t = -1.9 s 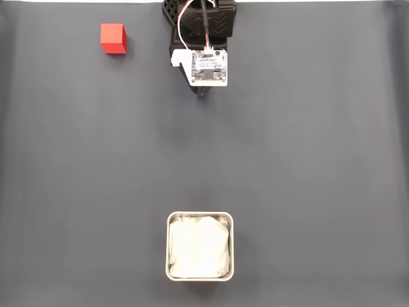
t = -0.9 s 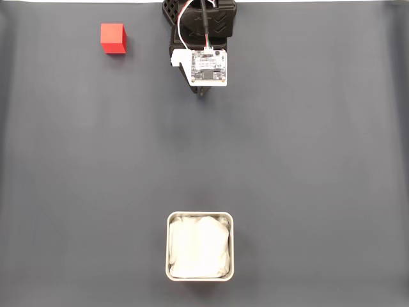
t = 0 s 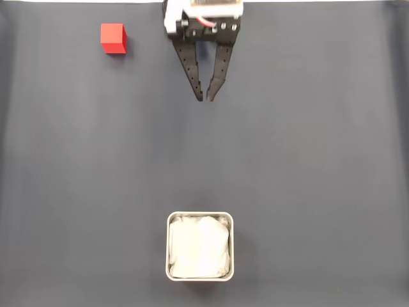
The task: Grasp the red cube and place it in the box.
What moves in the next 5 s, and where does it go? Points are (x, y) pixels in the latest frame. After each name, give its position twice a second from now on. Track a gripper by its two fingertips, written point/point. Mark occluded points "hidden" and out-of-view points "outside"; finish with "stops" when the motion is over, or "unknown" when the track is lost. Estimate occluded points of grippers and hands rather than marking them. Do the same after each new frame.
black gripper: (201, 100)/(210, 100) (183, 86)/(194, 87) (156, 69)/(164, 72) (133, 51)/(140, 56) (119, 34)/(124, 39) (114, 16)/(119, 21) (113, 6)/(117, 11) (111, 2)/(112, 7) (108, 0)/(110, 3) (106, 0)/(107, 1) (100, 0)/(101, 12)

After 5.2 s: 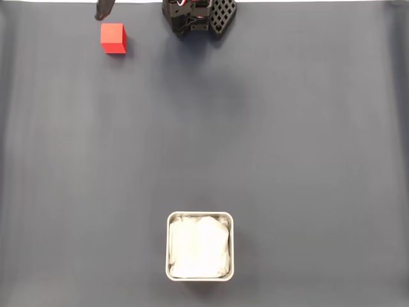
black gripper: (98, 0)/(98, 19) (98, 0)/(96, 24) (99, 0)/(97, 27) (105, 5)/(101, 35) (110, 15)/(106, 46) (112, 23)/(108, 52) (112, 24)/(108, 51) (112, 24)/(108, 49) (112, 24)/(109, 47) (111, 23)/(107, 44) (111, 22)/(107, 44)

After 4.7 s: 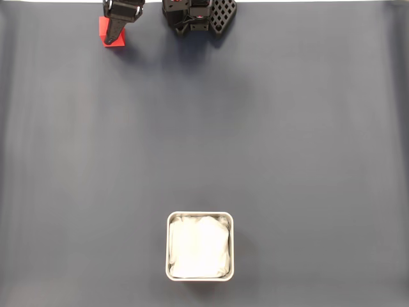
red cube: (112, 31) (112, 31) (92, 31) (77, 42) (71, 70) (77, 103) (93, 140) (112, 175) (136, 205) (160, 223) (181, 235)
black gripper: (111, 22)/(107, 44) (111, 22)/(107, 44) (91, 20)/(88, 44) (73, 29)/(74, 55) (63, 55)/(72, 83) (65, 89)/(83, 116) (80, 127)/(105, 152) (98, 166)/(128, 186) (121, 199)/(153, 214) (143, 219)/(177, 230) (164, 234)/(199, 242)

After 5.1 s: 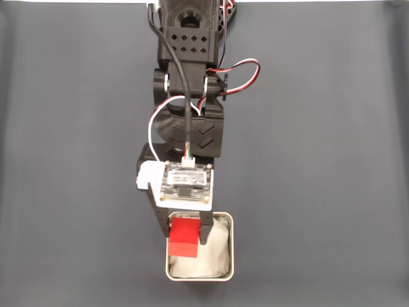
red cube: (184, 237) (197, 241) (199, 245) (204, 257) (200, 242) stops
black gripper: (167, 236)/(203, 244) (180, 241)/(215, 247) (181, 244)/(224, 246) (181, 246)/(263, 235) (181, 247)/(280, 226) (184, 248)/(282, 226) (186, 248)/(261, 237) (217, 208)/(227, 210) (207, 131)/(216, 131) (201, 103)/(208, 105) (199, 93)/(206, 96)

